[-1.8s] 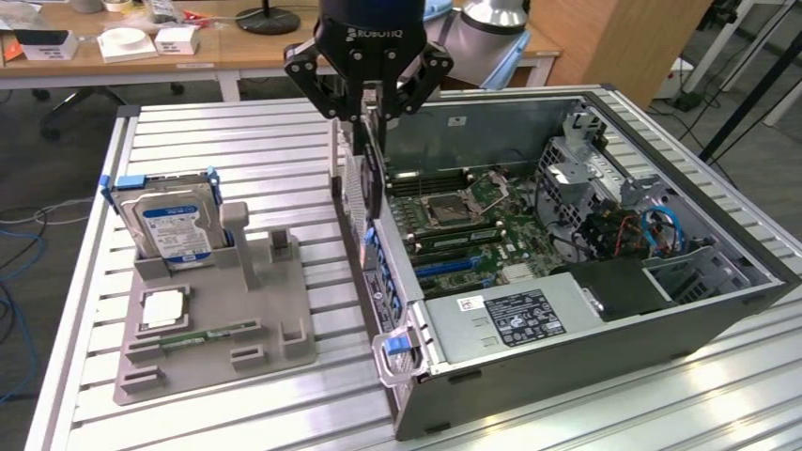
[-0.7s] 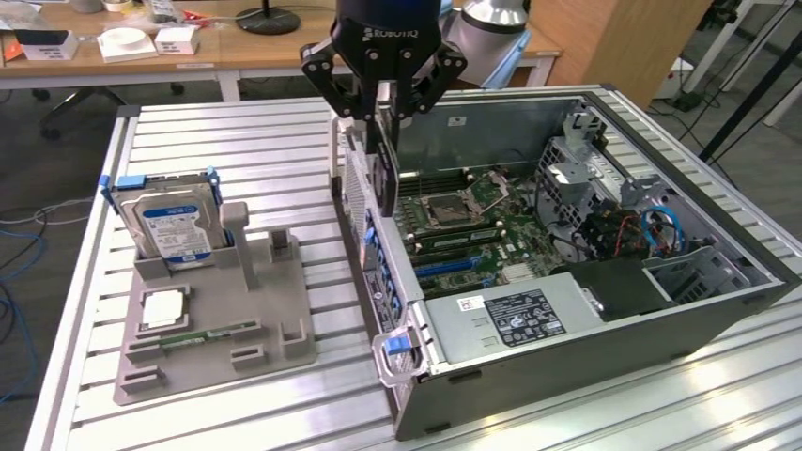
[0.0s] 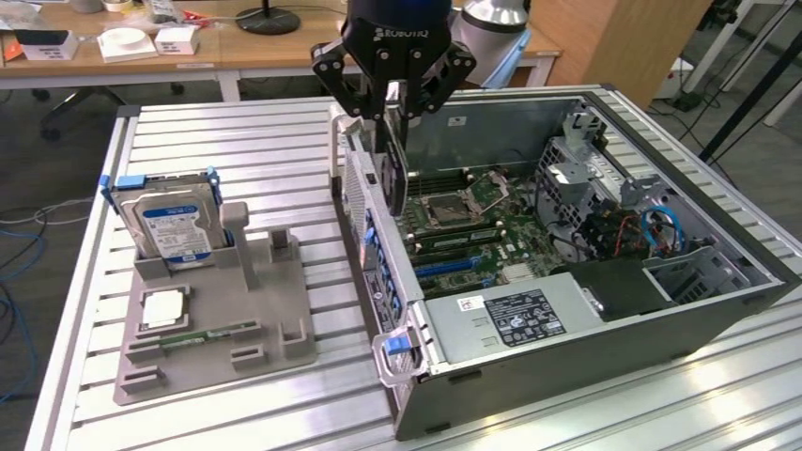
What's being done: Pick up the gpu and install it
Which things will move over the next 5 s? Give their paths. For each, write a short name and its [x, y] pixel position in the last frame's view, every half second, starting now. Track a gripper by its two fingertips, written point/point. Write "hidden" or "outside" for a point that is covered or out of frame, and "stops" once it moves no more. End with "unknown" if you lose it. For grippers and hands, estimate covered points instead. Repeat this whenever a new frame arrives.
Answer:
graphics card: [392, 157] [399, 156] [405, 155] [411, 154] [417, 153] [424, 152] [430, 151] [436, 150] [442, 149] stops
gripper: [396, 148]/[379, 149] [402, 147]/[385, 148] [407, 147]/[390, 148] [414, 146]/[397, 147] [420, 146]/[404, 147] [426, 145]/[410, 146] [432, 144]/[416, 145] [437, 144]/[421, 145] [443, 143]/[427, 144] stops

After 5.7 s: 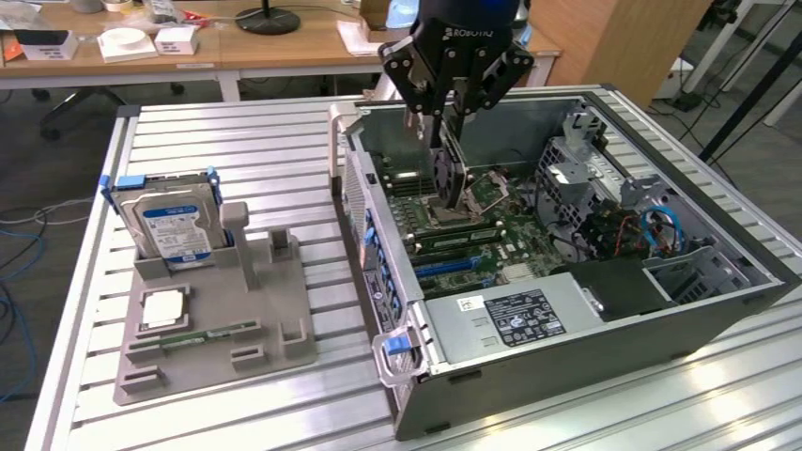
graphics card: [446, 149] [452, 149] [458, 148] [464, 147] [470, 146] [475, 145] [481, 145] [487, 144] [493, 143] [498, 142] [503, 142]
gripper: [448, 143]/[432, 144] [452, 143]/[436, 144] [458, 142]/[443, 143] [464, 141]/[449, 142] [470, 141]/[454, 142] [476, 140]/[461, 141] [483, 140]/[468, 141] [490, 139]/[475, 140] [495, 138]/[480, 139] [501, 138]/[486, 139] [507, 137]/[493, 138]

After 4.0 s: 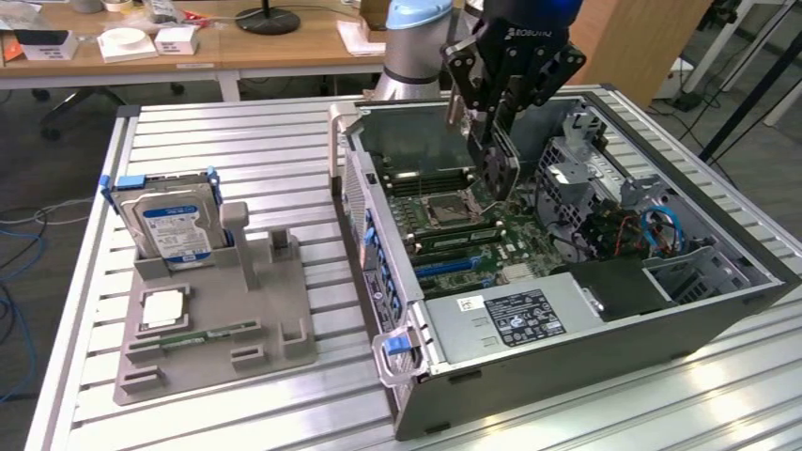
graphics card: [493, 143] [498, 142] [503, 142] [508, 141] [513, 140] [517, 139] stops
gripper: [495, 138]/[480, 139] [501, 138]/[486, 139] [507, 137]/[493, 138] [514, 137]/[500, 138] [520, 136]/[506, 137] [524, 136]/[509, 137] [528, 135]/[514, 136] stops

